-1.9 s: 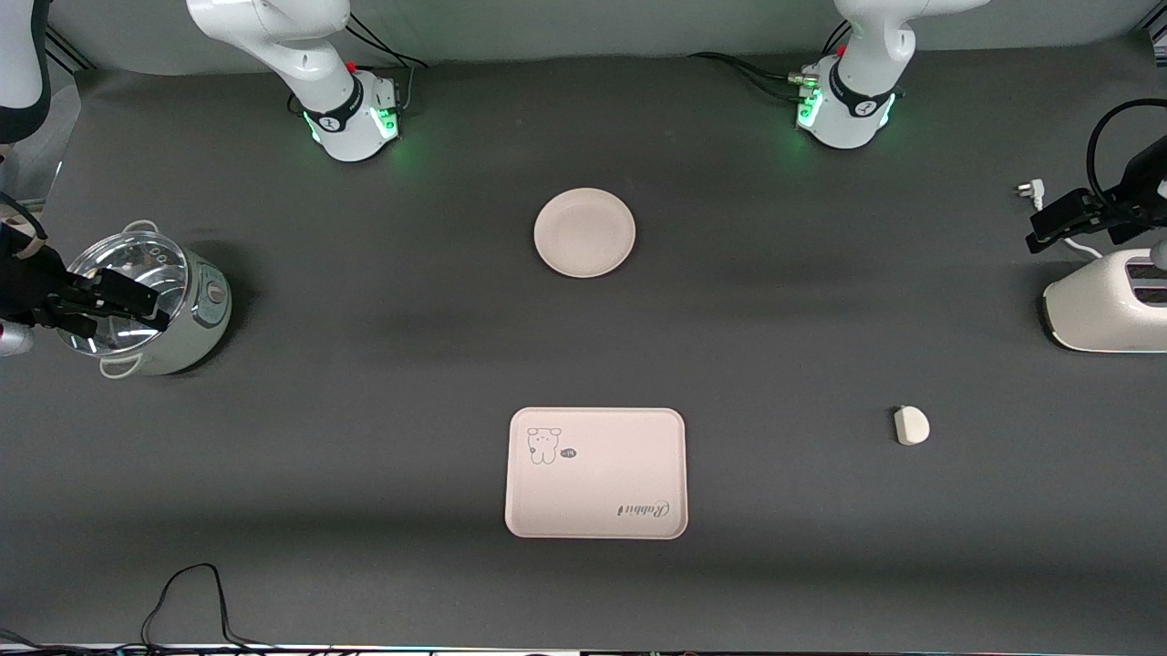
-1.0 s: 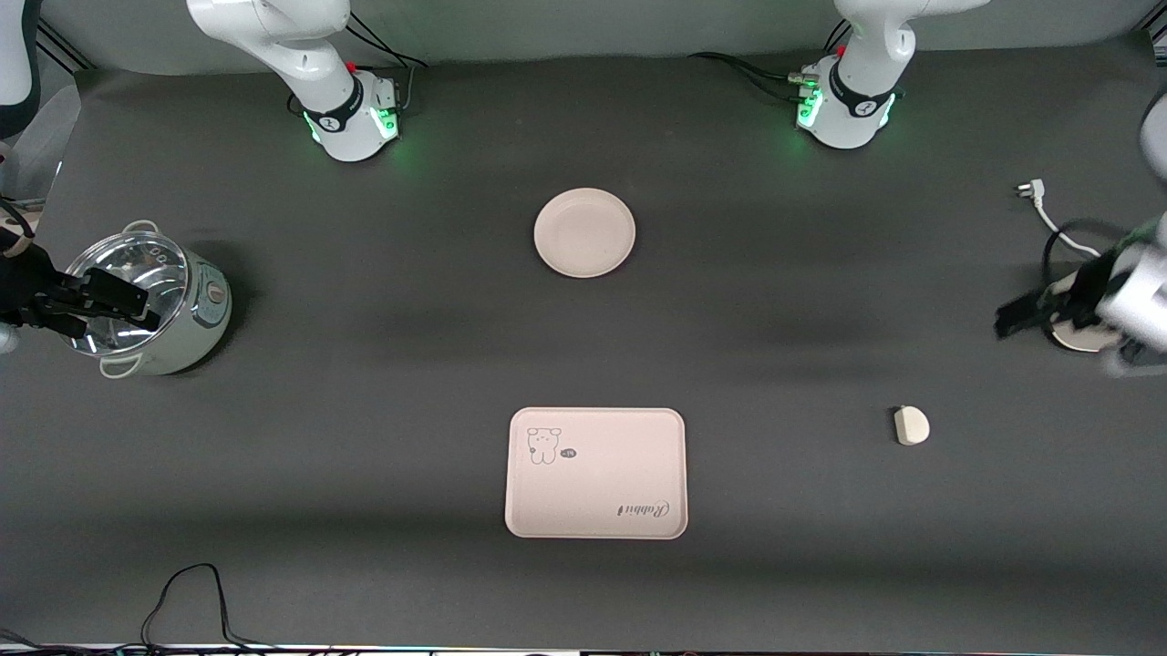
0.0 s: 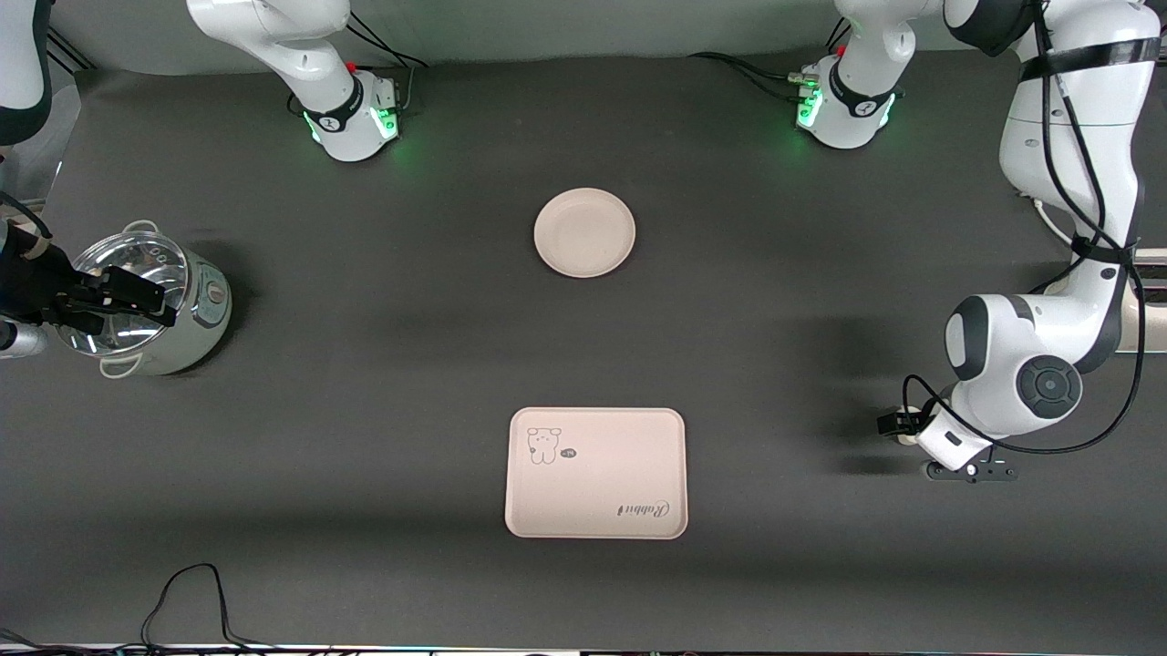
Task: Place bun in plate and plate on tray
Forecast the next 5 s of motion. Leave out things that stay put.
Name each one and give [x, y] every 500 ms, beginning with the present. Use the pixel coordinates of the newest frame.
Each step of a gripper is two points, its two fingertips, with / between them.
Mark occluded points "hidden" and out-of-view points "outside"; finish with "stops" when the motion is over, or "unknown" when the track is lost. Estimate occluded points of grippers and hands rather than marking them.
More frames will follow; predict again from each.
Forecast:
small white bun: [912, 425] [912, 425] [910, 418] hidden hidden hidden hidden hidden hidden [583, 237] [583, 237]
robot's left gripper: [888, 432]/[940, 432] [890, 433]/[924, 434] [906, 433]/[913, 433] [831, 366]/[839, 364] [646, 259]/[655, 256] [574, 231]/[586, 227] [573, 249]/[598, 239] [567, 251]/[608, 234] [586, 245]/[632, 221] [707, 287]/[761, 255] [864, 271]/[931, 246]
robot's right gripper: [105, 328]/[172, 321] [101, 328]/[168, 322] [107, 333]/[172, 328] [154, 347]/[210, 342] [205, 392]/[245, 395] [286, 409]/[328, 411] [315, 403]/[358, 405] [322, 382]/[364, 383] [347, 343]/[385, 339] [415, 328]/[452, 321] [466, 297]/[501, 289]

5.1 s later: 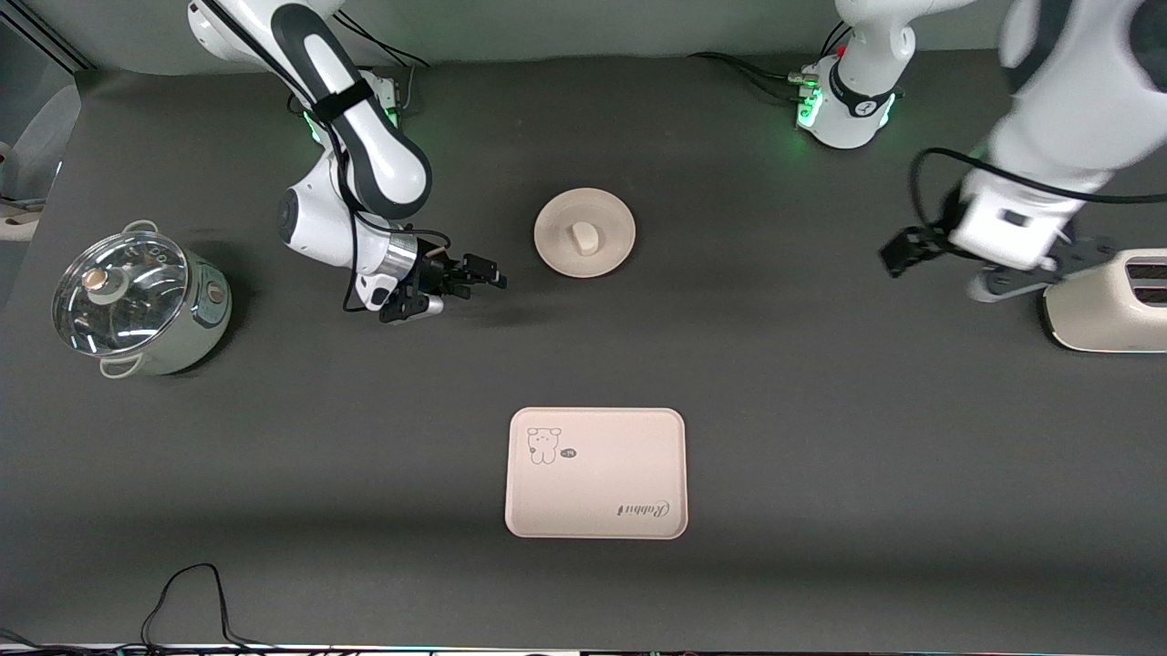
small white bun: [583, 237] [583, 237] [583, 237] [585, 237] [591, 237] [597, 241] [596, 249] [594, 261] [577, 301] [579, 324] [582, 359]
round cream plate: [585, 233] [585, 233] [585, 233] [586, 233] [590, 232] [595, 233] [595, 238] [594, 248] [582, 285] [582, 308] [585, 340]
robot's left gripper: [894, 271]/[962, 250] [1024, 246]/[1099, 240] [1038, 248]/[1117, 243] [1035, 263]/[1112, 255] [1025, 262]/[1101, 254] stops
robot's right gripper: [469, 294]/[503, 284] [497, 275]/[531, 265] [513, 260]/[547, 251] [526, 249]/[552, 242] [536, 243]/[551, 239] [545, 235]/[549, 234] [544, 237]/[545, 237] [543, 246]/[544, 246] [527, 282]/[529, 282] [528, 302]/[529, 302] [521, 336]/[522, 335]

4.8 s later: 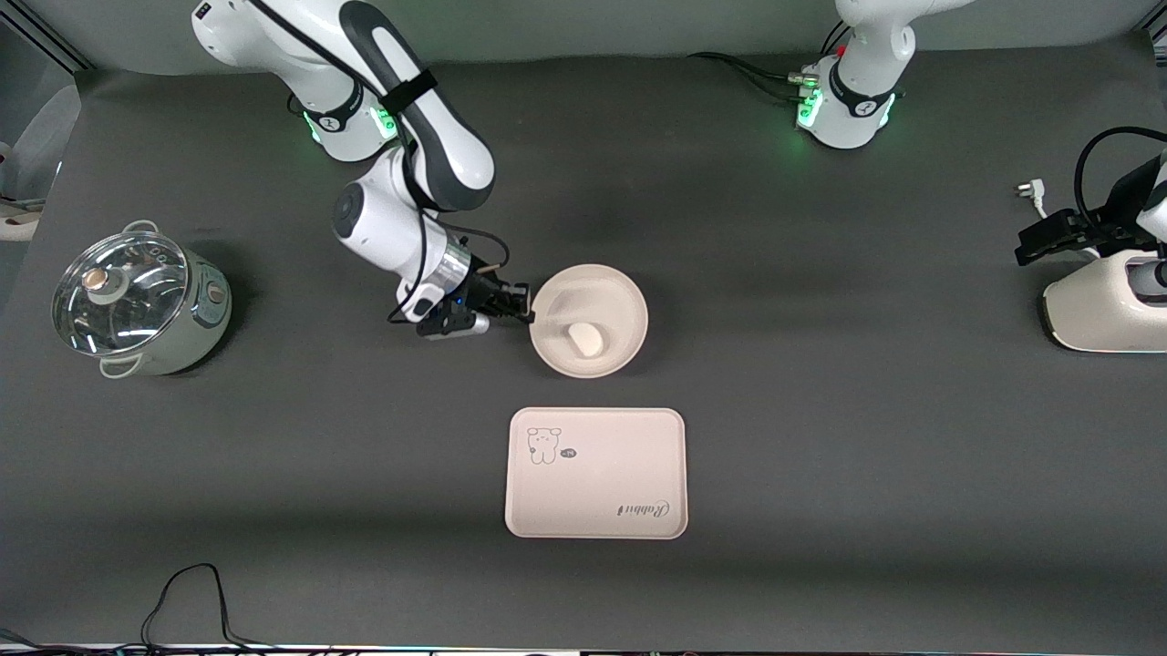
small white bun: [585, 339] [576, 394] [578, 464] [587, 481] stops
round cream plate: [589, 321] [578, 372] [578, 442] [589, 461] stops
robot's right gripper: [529, 318]/[530, 318] [513, 372]/[515, 372] [518, 442]/[520, 442] [527, 464]/[529, 464] [537, 458]/[538, 458] [532, 457]/[543, 458] [515, 455]/[555, 459] [439, 456]/[492, 455] [289, 446]/[351, 436] [192, 417]/[260, 409] [131, 385]/[200, 381]

